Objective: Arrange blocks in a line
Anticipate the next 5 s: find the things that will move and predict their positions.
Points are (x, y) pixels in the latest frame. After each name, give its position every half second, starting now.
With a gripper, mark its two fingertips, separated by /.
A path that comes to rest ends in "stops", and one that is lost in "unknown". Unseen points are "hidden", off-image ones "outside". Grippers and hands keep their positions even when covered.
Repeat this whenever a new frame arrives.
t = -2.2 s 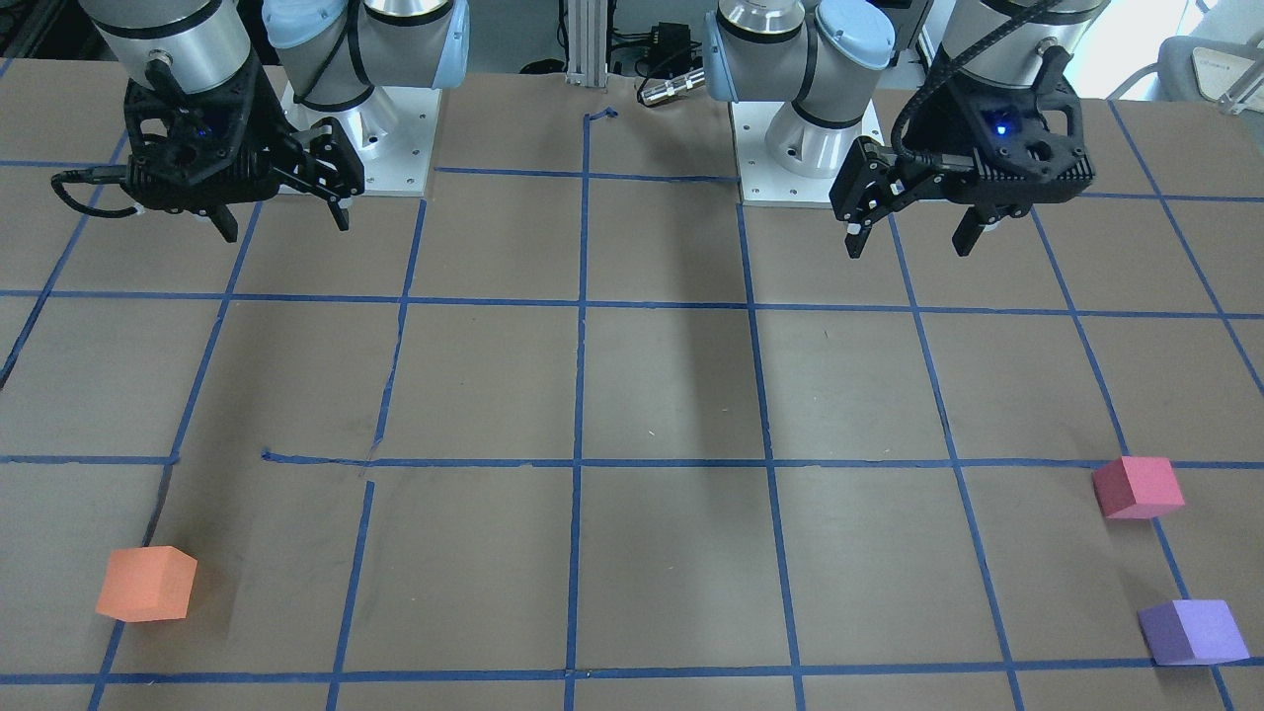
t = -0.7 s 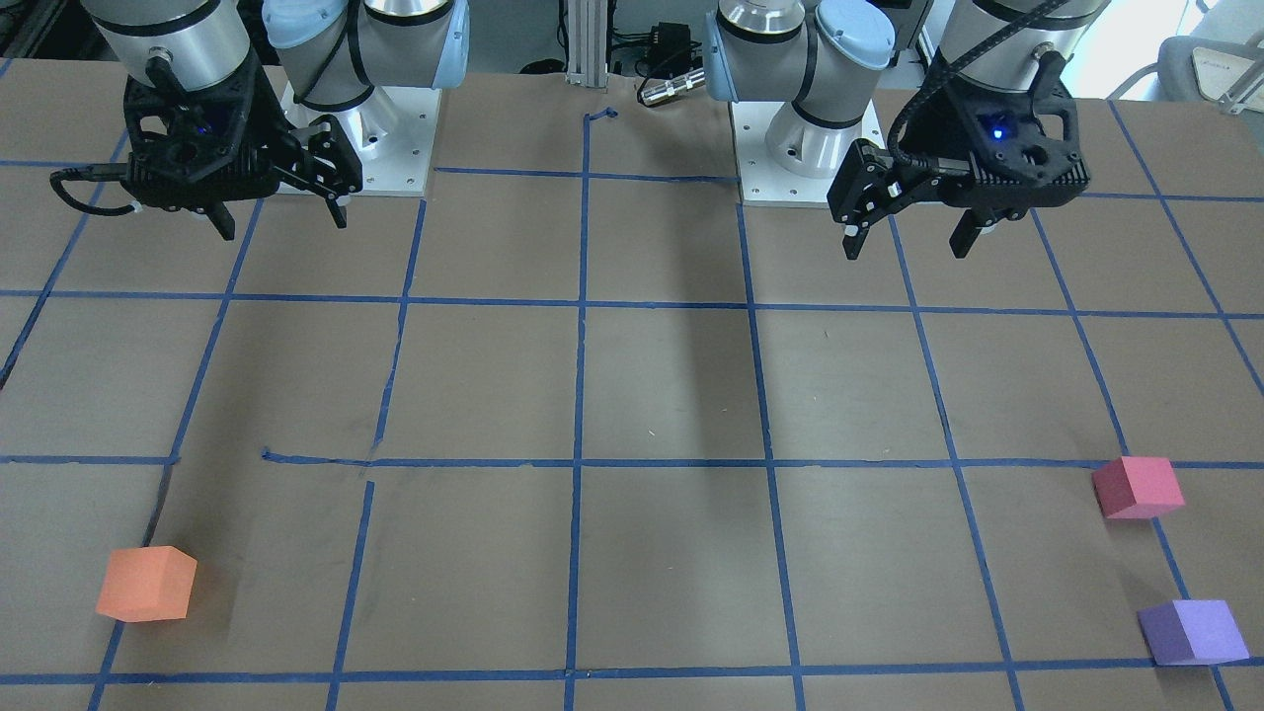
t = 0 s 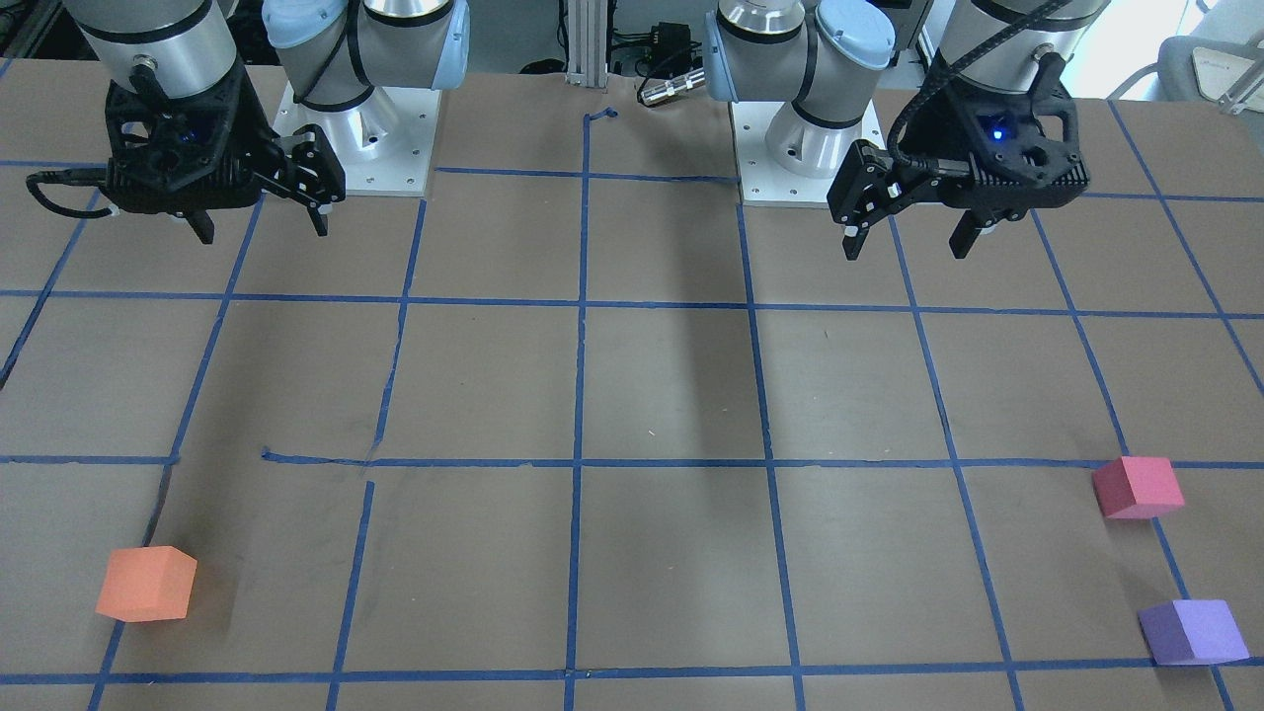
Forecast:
orange block: (148, 583) (148, 583) (148, 583) (148, 583) (148, 583) (148, 583) (148, 581) (146, 579) (145, 576) (229, 560) (417, 529)
robot's right gripper: (319, 230)/(214, 236) (267, 279)/(164, 279) (200, 391)/(95, 394) (173, 471)/(76, 481) (170, 535)/(75, 548) (177, 558)/(85, 572) (184, 573)/(94, 586) (183, 588)/(99, 599) (160, 588)/(104, 594) (237, 561)/(176, 567) (461, 528)/(407, 532)

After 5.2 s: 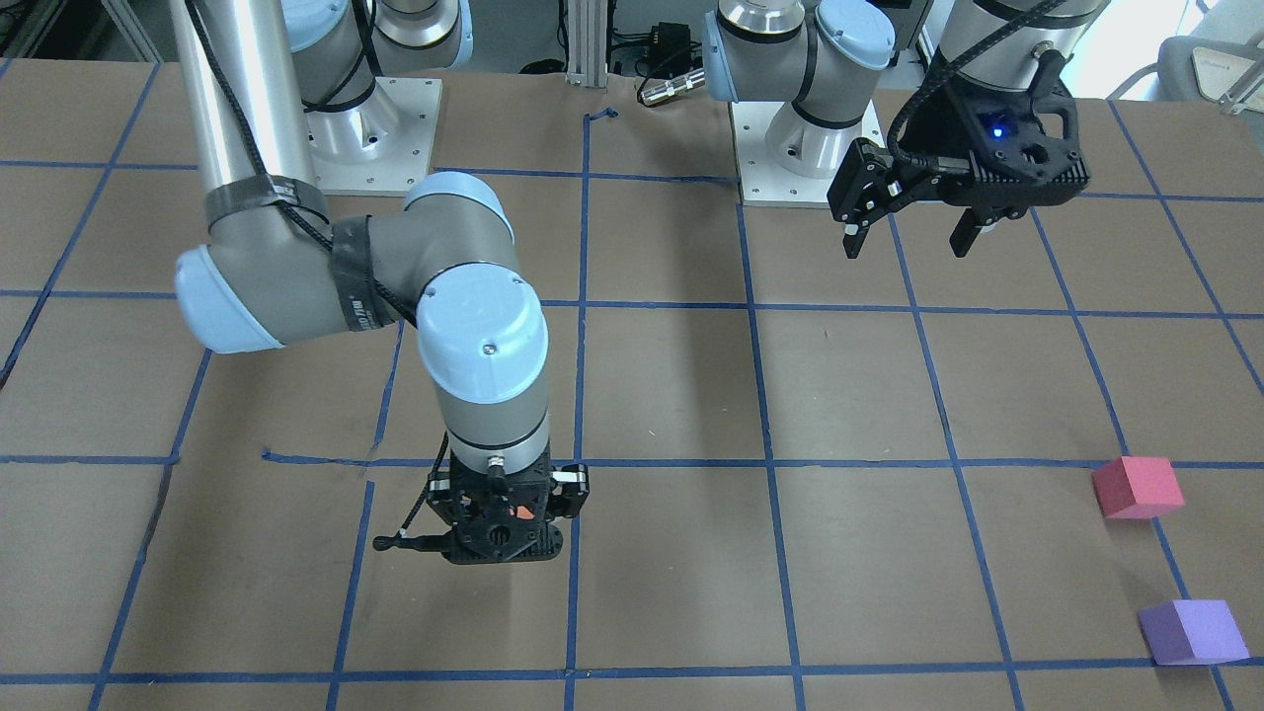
orange block: (508, 513) (559, 519) (606, 524) (608, 526) stops
robot's left gripper: (949, 251)/(852, 253) (950, 251)/(853, 253) (950, 250)/(853, 252) (950, 251)/(853, 253) (952, 261)/(854, 263) (945, 349)/(849, 350) (884, 478)/(793, 473) (763, 570)/(674, 562) (663, 575)/(581, 569) (646, 552)/(568, 546) (646, 547)/(571, 541)
robot's right gripper: (537, 522)/(486, 525) (610, 522)/(564, 524) (626, 529)/(582, 529) (636, 532)/(578, 531) (645, 517)/(564, 517) (591, 436)/(497, 447) (439, 357)/(338, 373) (329, 265)/(224, 283) (323, 232)/(220, 241) (324, 228)/(225, 225) (343, 215)/(243, 214)

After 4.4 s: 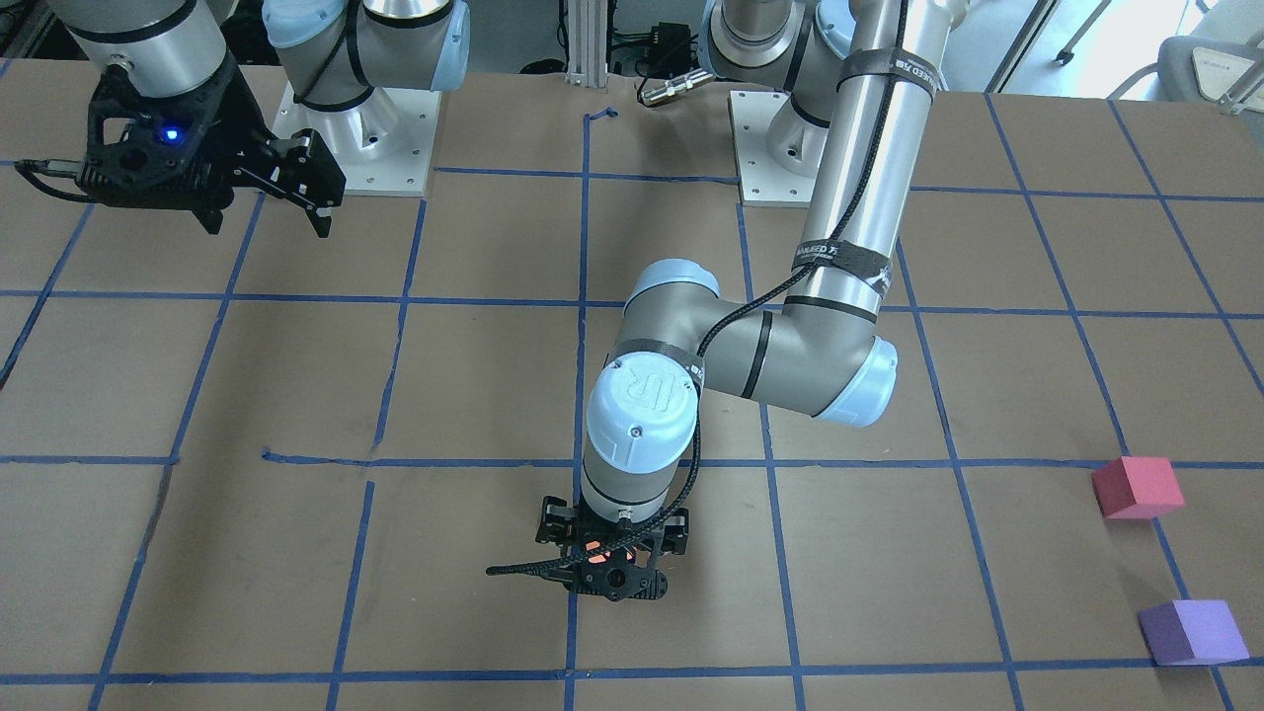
orange block: (610, 529) (612, 533) (614, 536) (735, 565) (889, 600) (1003, 600) (1089, 577) (1176, 553) (1184, 554) (1176, 560) (1170, 562)
robot's left gripper: (645, 556)/(567, 550) (646, 547)/(570, 542) (633, 546)/(587, 543) (660, 559)/(618, 557) (868, 620)/(825, 623) (1062, 632)/(1019, 637) (1162, 597)/(1118, 600) (1211, 568)/(1170, 571) (1212, 568)/(1172, 570) (1197, 580)/(1157, 578) (1188, 581)/(1149, 577)
robot's right gripper: (323, 230)/(223, 227) (341, 216)/(242, 215) (344, 214)/(244, 213) (328, 215)/(226, 212) (325, 214)/(222, 210) (341, 213)/(240, 213) stops

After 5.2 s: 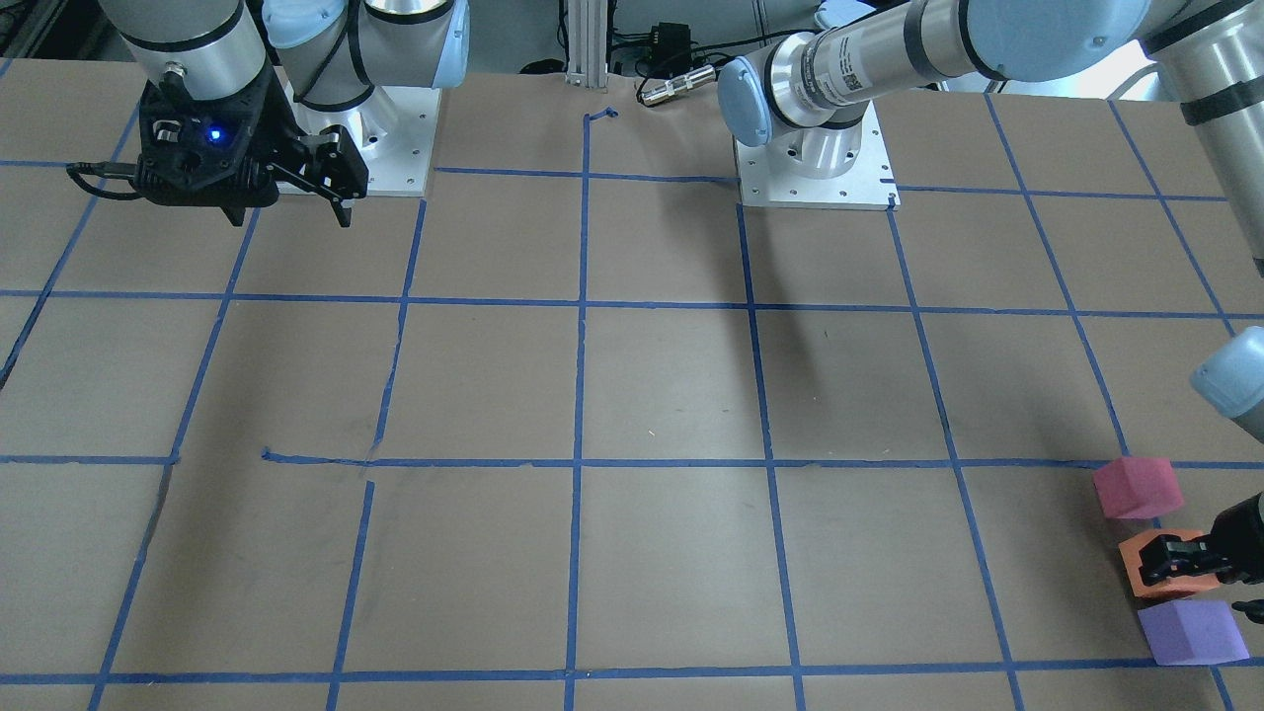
robot's left gripper: (1186, 582)/(1146, 579) (1179, 585)/(1140, 582) (1178, 587)/(1139, 584) (1181, 587)/(1142, 584) (1183, 586)/(1143, 583) (1185, 589)/(1145, 585) (1207, 586)/(1132, 580) (1245, 581)/(1165, 575) outside/(1217, 501) outside/(1219, 340) outside/(1171, 266)

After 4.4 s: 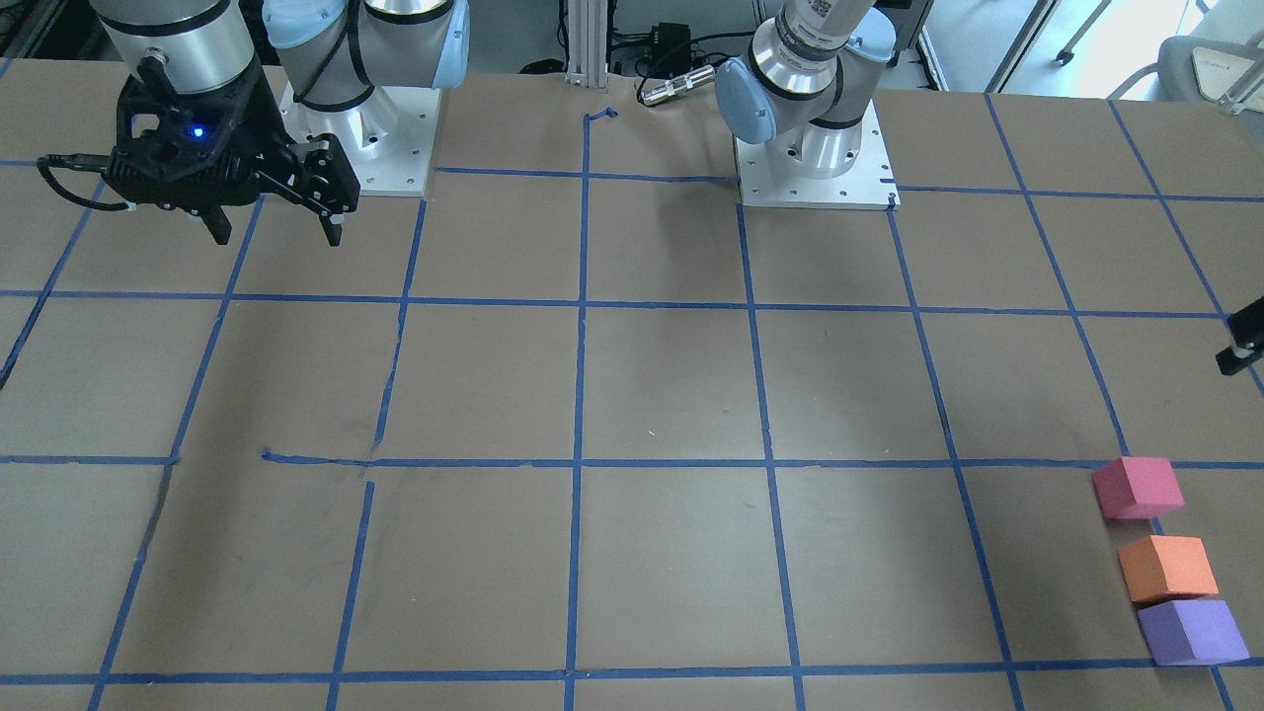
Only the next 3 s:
robot's left gripper: outside/(1223, 368) outside/(1181, 271) (1165, 278)/(1070, 276) (984, 290)/(889, 299) (948, 293)/(851, 305) (940, 293)/(843, 304) (937, 291)/(838, 294)

